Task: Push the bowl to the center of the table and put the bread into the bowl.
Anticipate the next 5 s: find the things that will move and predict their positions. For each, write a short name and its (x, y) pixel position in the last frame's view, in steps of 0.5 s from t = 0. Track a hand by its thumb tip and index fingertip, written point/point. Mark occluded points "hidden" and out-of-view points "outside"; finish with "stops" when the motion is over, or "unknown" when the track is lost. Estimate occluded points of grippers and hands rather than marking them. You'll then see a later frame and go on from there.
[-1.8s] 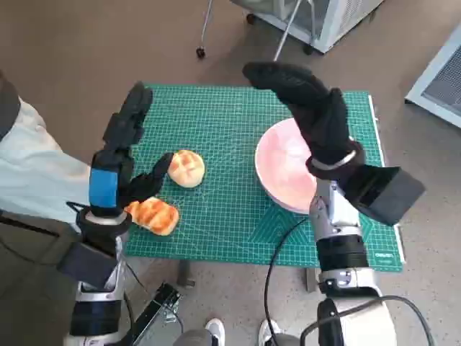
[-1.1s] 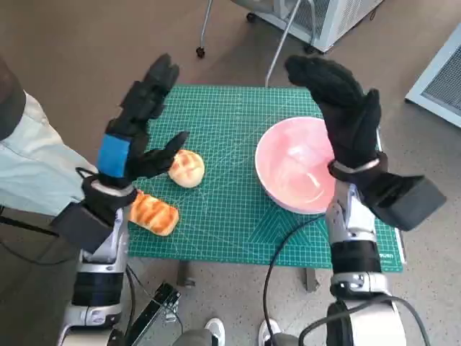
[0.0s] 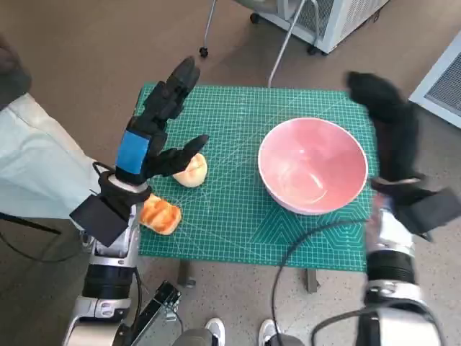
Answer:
pink bowl: (309, 165) (309, 165) (309, 165) (290, 168) (268, 173) (249, 182) (244, 183) (247, 179) stops
hand on the left: (207, 137)/(192, 58) (205, 140)/(190, 63) (203, 143)/(188, 68) (198, 145)/(182, 72) (192, 149)/(174, 77) (182, 152)/(163, 81) (175, 153)/(154, 84) (170, 154)/(149, 86) (160, 160)/(143, 93) (139, 171)/(137, 106) (123, 192)/(136, 132)
hand on the right: (413, 105)/(349, 77) (409, 115)/(356, 96) (405, 125)/(364, 115) (381, 132)/(346, 127) (363, 127)/(330, 122) (351, 116)/(317, 110) (349, 102)/(310, 94) (355, 84)/(309, 73) (356, 77)/(300, 62) (351, 86)/(281, 66) (349, 94)/(268, 71)

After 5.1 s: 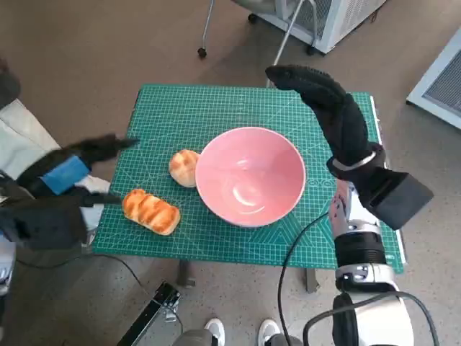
oblong striped bread loaf: (150, 213) (150, 213) (150, 213) (151, 210) (149, 204) (142, 183) (144, 141) (184, 123) (230, 145) (234, 165) (248, 181)
hand on the left: (121, 199)/(138, 141) (126, 214)/(148, 169) (134, 225)/(159, 189) (142, 224)/(168, 189) (141, 218)/(167, 186) (132, 199)/(159, 168) (133, 161)/(164, 122) (173, 142)/(207, 101) (218, 158)/(252, 129) (219, 176)/(252, 144) (205, 171)/(243, 125)
hand on the right: (349, 95)/(267, 71) (352, 93)/(269, 70) (355, 93)/(271, 69) (357, 97)/(273, 72) (357, 103)/(274, 76) (358, 107)/(274, 79) (356, 106)/(272, 80) (357, 104)/(272, 80) (360, 98)/(272, 75) (361, 100)/(273, 77) (365, 103)/(277, 78)

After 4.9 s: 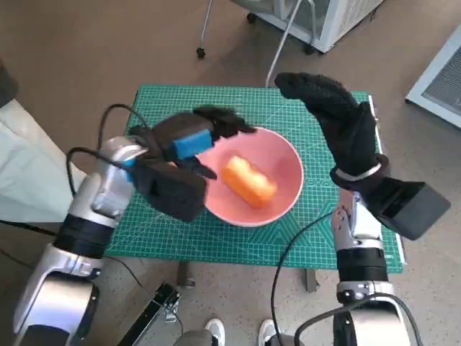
round bread bun: (186, 169) (186, 169) (186, 169) (186, 169) (186, 169) (186, 169) (186, 169) (186, 169) (186, 169) (180, 169) (160, 149)
hand on the left: (215, 176)/(254, 130) (168, 150)/(199, 105) (130, 144)/(156, 95) (126, 172)/(150, 121) (140, 175)/(163, 128) (156, 176)/(178, 129) (167, 181)/(188, 137) (175, 186)/(197, 145) (180, 186)/(201, 150) (175, 185)/(193, 153) (155, 165)/(172, 132)
hand on the right: (364, 103)/(277, 79) (368, 102)/(280, 78) (370, 100)/(282, 76) (372, 99)/(282, 76) (381, 99)/(286, 75) (387, 103)/(292, 76) (389, 106)/(293, 80) (391, 107)/(294, 82) (394, 107)/(296, 83) (392, 108)/(294, 84) (387, 107)/(291, 84)

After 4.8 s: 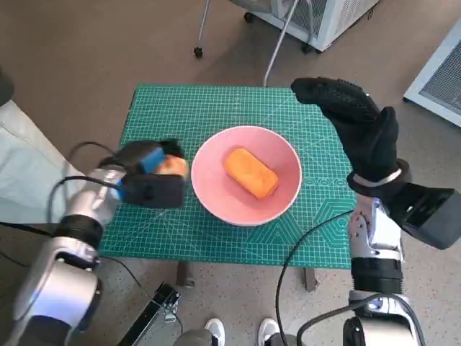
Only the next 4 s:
round bread bun: (170, 169) (146, 118) (167, 99) (225, 132) (230, 163) (223, 187) stops
hand on the left: (166, 185)/(182, 155) (140, 136)/(156, 98) (156, 117)/(179, 77) (209, 145)/(242, 112) (215, 173)/(249, 138) (209, 192)/(244, 145) (206, 156)/(228, 99) (203, 133)/(204, 64) (201, 125)/(184, 45)
hand on the right: (389, 109)/(293, 85) (385, 105)/(289, 82) (378, 101)/(282, 79) (371, 99)/(277, 78) (371, 98)/(278, 76) (367, 96)/(278, 73) (360, 89)/(275, 62) (353, 80)/(267, 52) (347, 77)/(259, 49)

